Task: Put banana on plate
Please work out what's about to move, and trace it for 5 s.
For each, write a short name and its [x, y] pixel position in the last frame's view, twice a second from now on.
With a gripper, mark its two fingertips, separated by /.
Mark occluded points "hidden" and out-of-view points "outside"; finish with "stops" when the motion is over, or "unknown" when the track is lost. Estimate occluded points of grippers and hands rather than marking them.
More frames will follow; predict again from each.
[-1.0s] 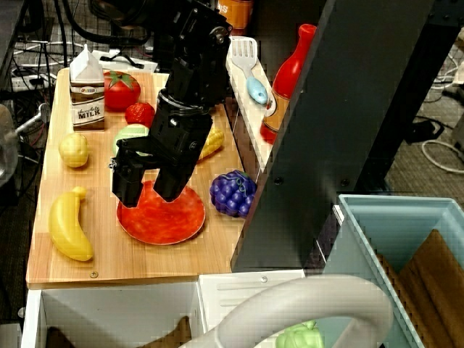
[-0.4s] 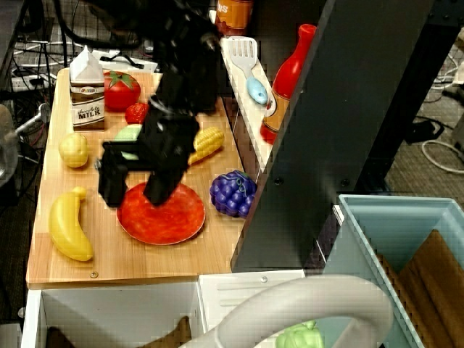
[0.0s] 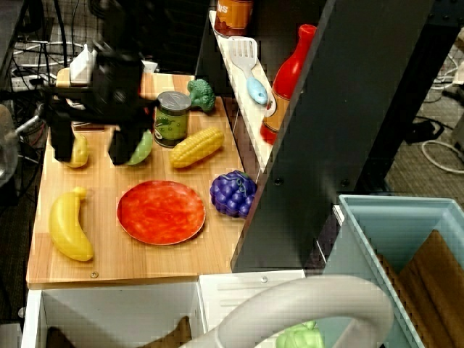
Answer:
yellow banana: [68, 227] [68, 227] [68, 227] [68, 227] [68, 227] [68, 227] [65, 226] [53, 224] [48, 217] [62, 197] [92, 183]
black robot gripper: [62, 160]/[118, 163] [10, 159]/[66, 161] [0, 176]/[45, 175] [5, 197]/[64, 193] [28, 204]/[86, 199] [34, 213]/[91, 208] [23, 221]/[79, 216] [17, 227]/[69, 221] [21, 223]/[67, 216] [32, 204]/[78, 194] [61, 190]/[107, 182]

